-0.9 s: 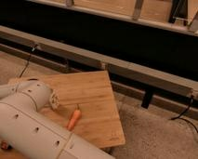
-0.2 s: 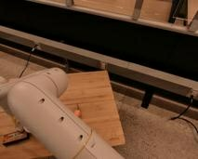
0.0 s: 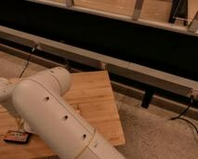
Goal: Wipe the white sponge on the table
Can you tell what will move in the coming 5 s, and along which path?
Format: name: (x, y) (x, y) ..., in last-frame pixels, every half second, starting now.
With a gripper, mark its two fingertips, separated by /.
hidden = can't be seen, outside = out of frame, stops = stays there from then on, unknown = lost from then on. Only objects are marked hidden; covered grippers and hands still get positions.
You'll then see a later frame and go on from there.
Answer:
black and orange box: (17, 137) (18, 137) (19, 137) (19, 137) (18, 137) (18, 137) hidden hidden (24, 144) (24, 146) (24, 146)
robot's right gripper: (34, 122)/(36, 122) (42, 119)/(44, 118) (45, 108)/(46, 107) (38, 108)/(39, 107) (33, 110)/(34, 109) (21, 108)/(23, 107) (16, 113)/(17, 113) (9, 120)/(10, 119) (24, 123)/(25, 122) (35, 121)/(36, 120) (47, 105)/(48, 105)

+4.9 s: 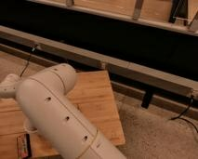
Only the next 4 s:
robot's right gripper: (46, 108)/(47, 108) (42, 102)/(43, 101) (34, 105)/(35, 104) (22, 108)/(24, 108) (13, 113)/(14, 112) (14, 119)/(15, 118) (25, 120)/(26, 119) (37, 116)/(40, 114) (31, 108)/(45, 102)

